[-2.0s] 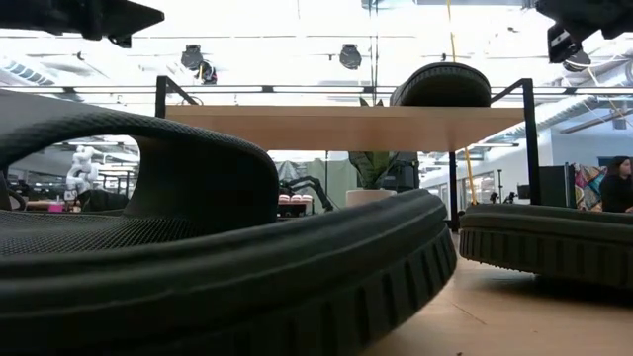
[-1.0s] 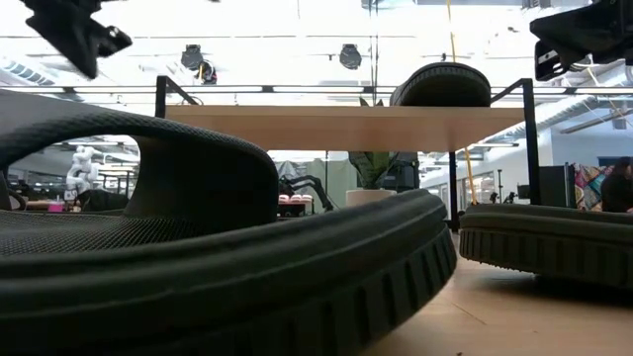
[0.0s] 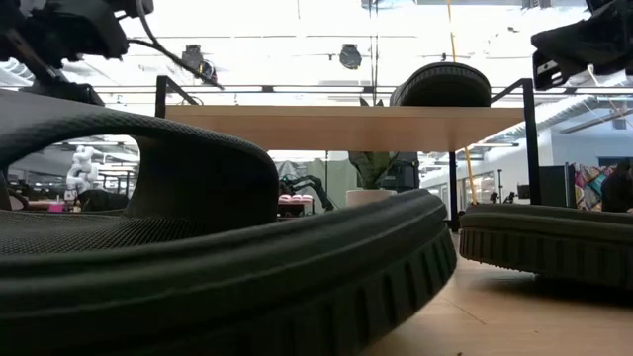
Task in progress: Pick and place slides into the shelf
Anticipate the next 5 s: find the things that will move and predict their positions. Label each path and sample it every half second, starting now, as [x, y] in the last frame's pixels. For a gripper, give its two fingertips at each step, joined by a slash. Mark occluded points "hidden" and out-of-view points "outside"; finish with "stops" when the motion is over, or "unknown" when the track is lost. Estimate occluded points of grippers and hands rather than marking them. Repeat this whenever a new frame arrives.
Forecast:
black slide sandal: hidden hidden hidden hidden [30, 198] [35, 107] [84, 20] [229, 23] [279, 48] [283, 72] [259, 81]
black slide sandal: [441, 87] [441, 87] [441, 87] [441, 87] [441, 87] [441, 87] [441, 87] [441, 87] [441, 87] [441, 87] [428, 73]
wooden shelf with black metal frame: [346, 146] [346, 146] [346, 146] [346, 146] [346, 146] [346, 146] [346, 146] [346, 146] [346, 146] [346, 146] [319, 138]
robot's left gripper: [22, 130]/outside [21, 167]/outside outside outside outside outside outside outside [285, 11]/[285, 11] [289, 40]/[289, 40] [279, 65]/[279, 65]
robot's right gripper: [533, 41]/[533, 41] [533, 34]/[533, 34] [533, 39]/[533, 39] [533, 39]/[533, 39] [534, 39]/[534, 39] [534, 39]/[534, 39] [533, 35]/[533, 35] [533, 35]/[533, 35] [531, 34]/[531, 34] [535, 27]/[535, 27] [537, 25]/[537, 25]

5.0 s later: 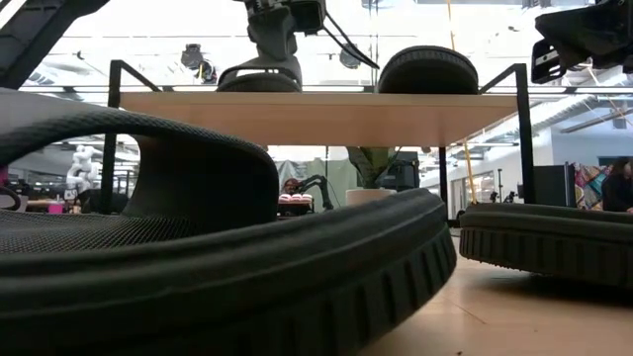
robot's left gripper: [279, 65]/[279, 65] [286, 72]/[283, 62] [287, 80]/[281, 54] [266, 48]/[256, 32] [237, 48]/[237, 47] [194, 96]/[194, 96] [198, 106]/[198, 105] [204, 98]/[204, 98] [196, 69]/[196, 69] [183, 40]/[183, 40] [126, 83]/[126, 83]

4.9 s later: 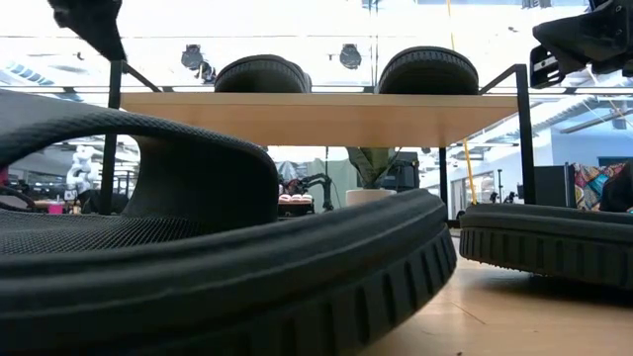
robot's left gripper: [132, 72]/[132, 72] [135, 106]/[135, 106] [142, 102]/[142, 102] [116, 115]/[116, 115] [174, 43]/[174, 43] outside [247, 2]/[247, 2] [180, 42]/[180, 42] [153, 43]/[153, 43] [148, 50]/[147, 50] [151, 50]/[149, 50]
robot's right gripper: [535, 33]/[535, 33] [524, 40]/[524, 40] [524, 40]/[524, 40] [527, 40]/[527, 40] [532, 31]/[532, 31] [531, 22]/[531, 22] [531, 25]/[531, 25] [527, 37]/[527, 37] [521, 36]/[521, 36] [520, 39]/[520, 39] [517, 44]/[517, 44]

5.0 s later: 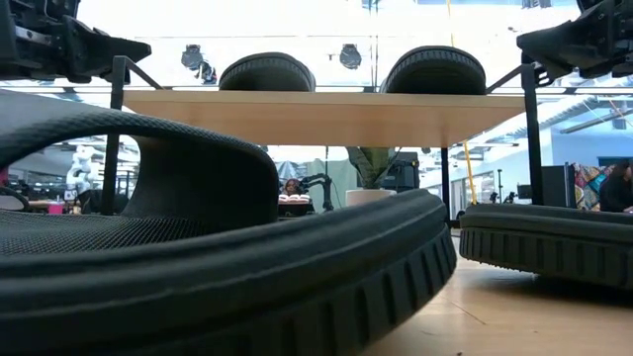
robot's left gripper: [151, 50]/[149, 50] [158, 62]/[157, 62] [158, 70]/[157, 69] [158, 69]/[157, 69] [158, 68]/[157, 67] [158, 67]/[158, 67] [158, 67]/[158, 67] [163, 67]/[163, 67] [164, 69]/[163, 68] stops
robot's right gripper: [517, 44]/[517, 44] outside outside outside outside outside outside outside outside outside outside

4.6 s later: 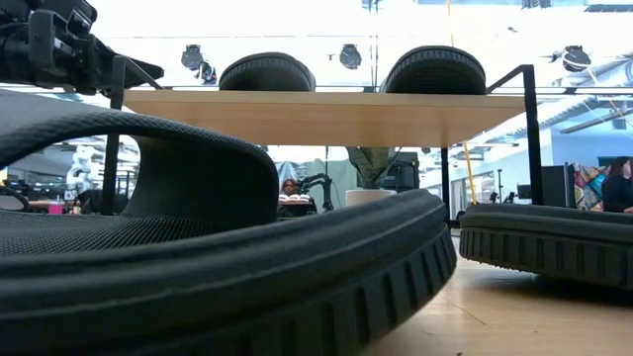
black slide sandal: [564, 244] [556, 248] [549, 251] [541, 214] [532, 177] [524, 140] [519, 162] [514, 184] [509, 206] [485, 212] [461, 219]
black slide sandal: [193, 247] [193, 247] [193, 247] [180, 242] [166, 237] [153, 232] [157, 236] [160, 240] stops
robot's left gripper: [164, 73]/[163, 72] [164, 73]/[163, 72] [163, 82]/[162, 81] [162, 86]/[161, 86] [162, 86]/[161, 86] [162, 86]/[161, 86] [163, 79]/[162, 79] [163, 79]/[162, 79] [163, 78]/[162, 78] [161, 72]/[160, 72] [161, 71]/[160, 71]
robot's right gripper: outside outside outside outside outside outside [579, 186]/[579, 186] [548, 224]/[548, 224] [547, 228]/[547, 228] [531, 228]/[531, 228] [491, 236]/[500, 237]

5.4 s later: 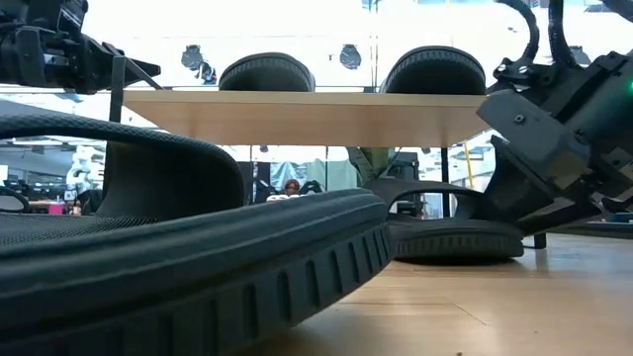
black slide sandal: [442, 224] [454, 225] [461, 225] [461, 225] [461, 225] [461, 225] [459, 225] [449, 225] [429, 223] [411, 222] [408, 222]
robot's right gripper: [481, 241]/[505, 246] [503, 224]/[516, 227] [492, 212]/[508, 216] [506, 142]/[501, 145] [504, 145]/[494, 146] [561, 147]/[561, 148] [517, 189]/[517, 189] [519, 253]/[519, 253] [443, 251]/[443, 251] [409, 243]/[409, 243] [440, 157]/[440, 157]

